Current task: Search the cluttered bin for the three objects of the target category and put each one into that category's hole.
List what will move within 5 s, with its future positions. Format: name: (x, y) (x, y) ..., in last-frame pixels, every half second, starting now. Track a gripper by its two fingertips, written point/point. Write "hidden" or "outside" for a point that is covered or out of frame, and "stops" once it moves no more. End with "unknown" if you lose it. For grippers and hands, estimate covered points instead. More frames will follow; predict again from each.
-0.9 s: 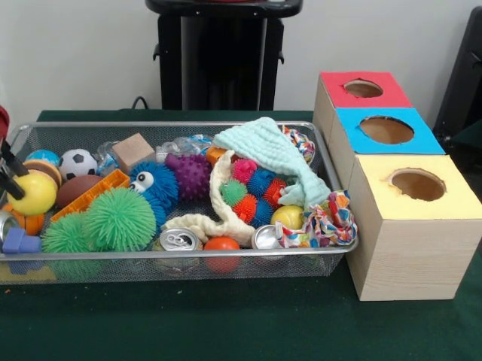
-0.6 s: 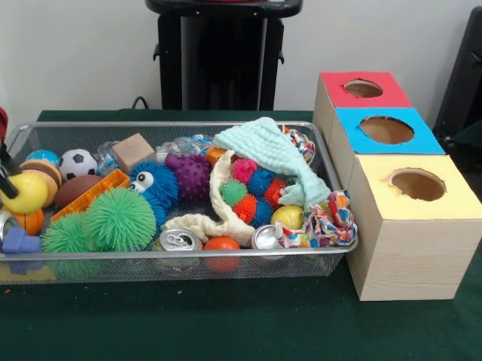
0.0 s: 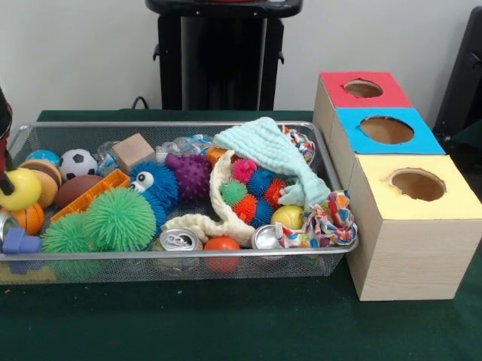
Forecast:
yellow ball: (18, 189) (2, 182) (0, 167) (19, 163) (31, 158) (29, 151) (28, 146) (43, 145) (87, 153) (123, 161) (121, 158)
gripper: (12, 180)/(11, 190) outside outside (3, 147)/(3, 158) (33, 146)/(33, 158) (27, 138)/(26, 149) (20, 128)/(20, 140) (34, 129)/(33, 141) (84, 138)/(82, 149) (127, 146)/(125, 158) (120, 142)/(118, 154)

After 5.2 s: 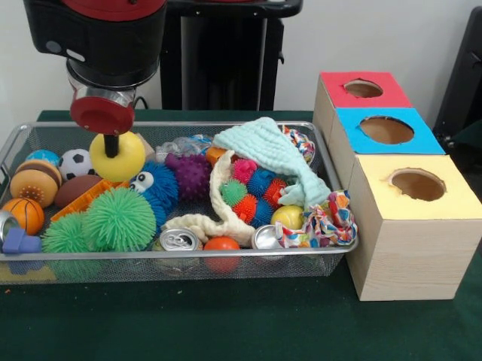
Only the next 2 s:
yellow ball: (117, 156) (113, 151) (141, 215) (185, 312) hidden
gripper: (119, 141)/(117, 152) (114, 137)/(112, 148) (109, 128)/(103, 152) (98, 124)/(89, 152) (100, 125)/(92, 153)

